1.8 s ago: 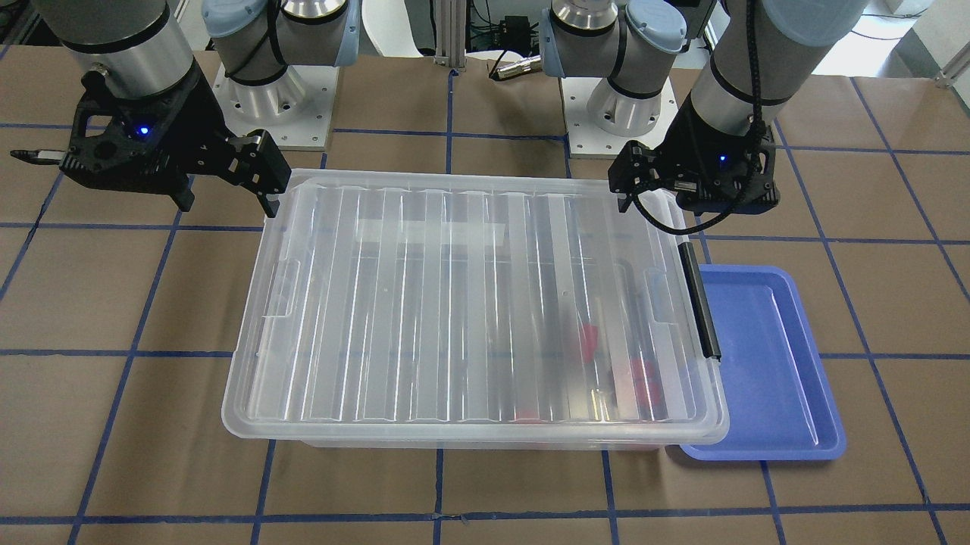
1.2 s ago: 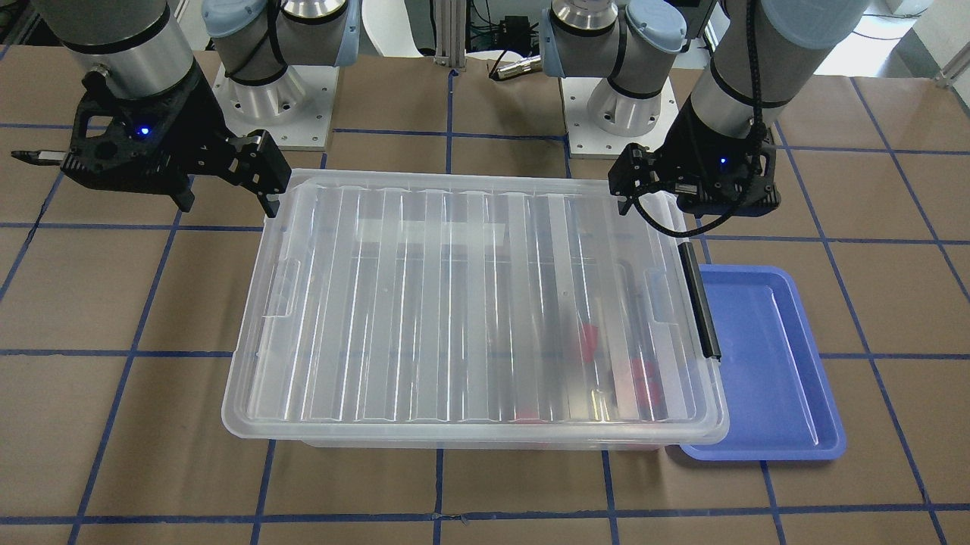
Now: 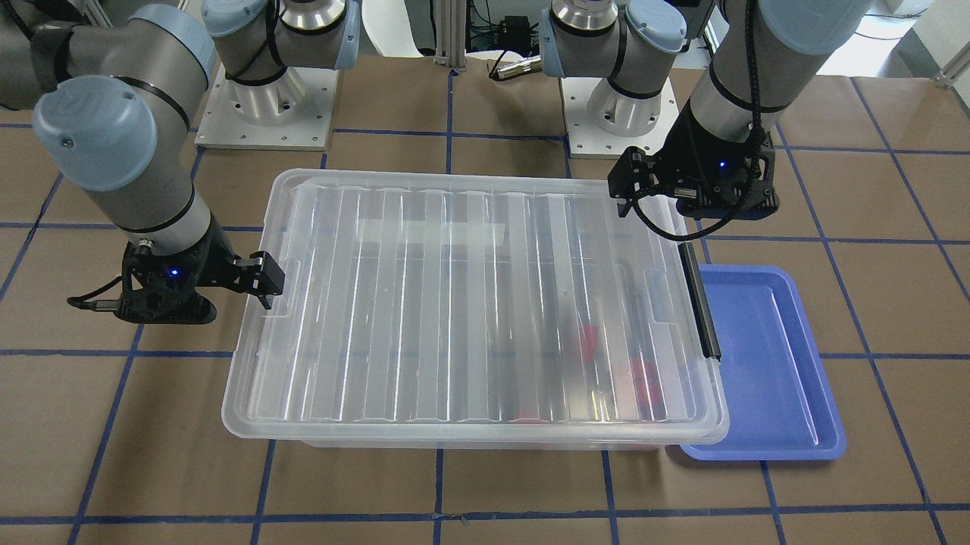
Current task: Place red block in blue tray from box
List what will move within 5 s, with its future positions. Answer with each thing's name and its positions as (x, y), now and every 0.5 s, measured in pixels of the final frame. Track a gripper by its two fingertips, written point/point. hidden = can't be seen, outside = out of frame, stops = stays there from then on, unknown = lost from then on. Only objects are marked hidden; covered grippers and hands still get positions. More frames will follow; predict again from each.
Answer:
clear plastic box lid: (473, 298) (451, 298) (429, 298) (407, 298) (386, 297) (368, 296) (349, 295) (329, 293) (308, 292) (291, 291) (290, 290)
robot's left gripper: (692, 215)/(625, 212) (693, 214)/(625, 211) (694, 218)/(625, 215) (696, 217)/(628, 214) (697, 216)/(628, 213) (697, 217)/(628, 213) (696, 221)/(628, 218) (697, 227)/(628, 224) (697, 232)/(629, 229) (696, 262)/(629, 261) (676, 300)/(620, 298)
robot's right gripper: (267, 309)/(199, 309) (248, 314)/(180, 313) (220, 313)/(150, 314) (197, 311)/(126, 313) (177, 310)/(103, 312) (153, 309)/(78, 312) (133, 306)/(56, 311) (104, 301)/(26, 305) (94, 298)/(14, 303) (73, 292)/outside (69, 288)/outside

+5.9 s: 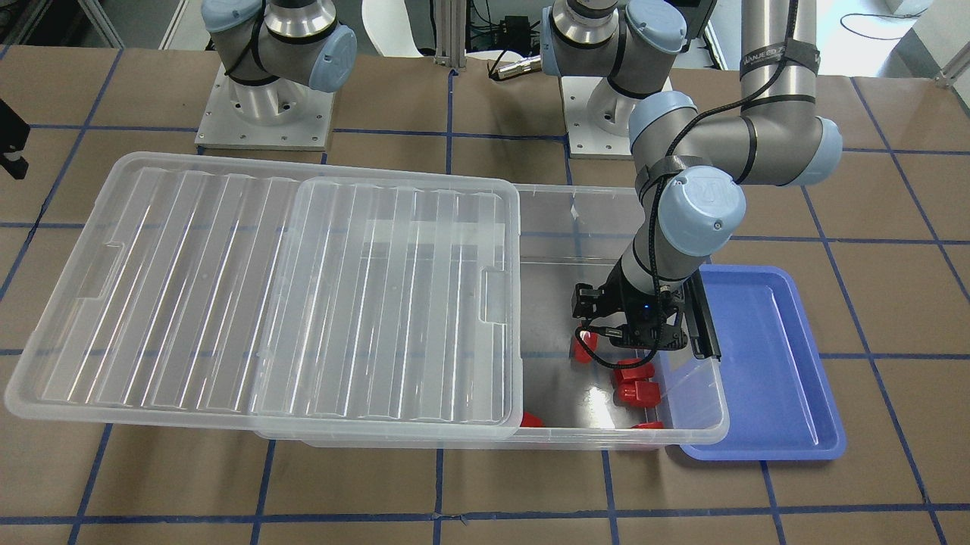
red block: (585, 342) (585, 342) (585, 342) (585, 343) (586, 346) (603, 344) (649, 331) (695, 317) (740, 323) (786, 332) (767, 345)
robot's left gripper: (628, 325)/(586, 322) (619, 330)/(578, 327) (613, 336)/(573, 333) (609, 341)/(570, 338) (605, 344)/(572, 341) (600, 346)/(580, 345) (616, 342)/(595, 341) (681, 310)/(656, 310) (807, 304)/(783, 303) (804, 332)/(782, 331) (775, 348)/(756, 347)
robot's right gripper: (20, 177)/outside (81, 170)/outside (194, 201)/(113, 193) (218, 204)/(137, 195) (217, 201)/(135, 192) (216, 205)/(133, 197) (157, 200)/(68, 198) (20, 170)/outside outside (33, 255)/outside (64, 264)/outside

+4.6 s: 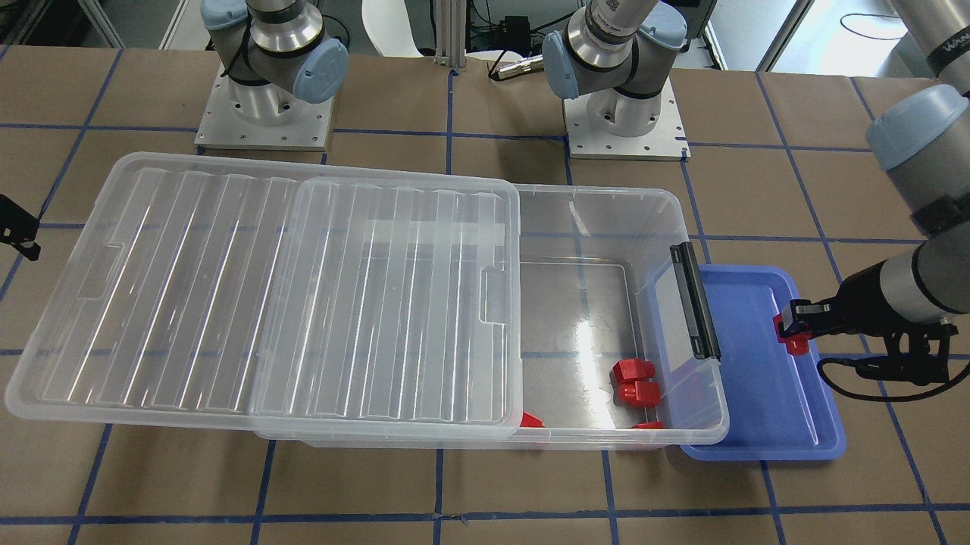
clear plastic box lid: (289, 289) (302, 291) (332, 294) (379, 296) (432, 297) (471, 298) stops
red block: (791, 333) (764, 346) (741, 353) stops
robot's left gripper: (801, 334)/(779, 333) (771, 350)/(752, 349) (752, 354)/(734, 353) (753, 355)/(728, 355) (782, 358)/(733, 360) (823, 335)/(767, 339) (803, 275)/(735, 280) (716, 229)/(645, 228) (704, 213)/(635, 211) (703, 208)/(634, 206) (703, 206)/(634, 203)
robot's right gripper: (37, 256)/outside (69, 265)/outside (108, 277)/(40, 274) (162, 288)/(96, 281) (228, 291)/(160, 287) (238, 295)/(170, 293) (214, 274)/(138, 273) (205, 192)/(123, 188) (269, 186)/(188, 185) (278, 192)/(197, 193) (277, 194)/(195, 194)

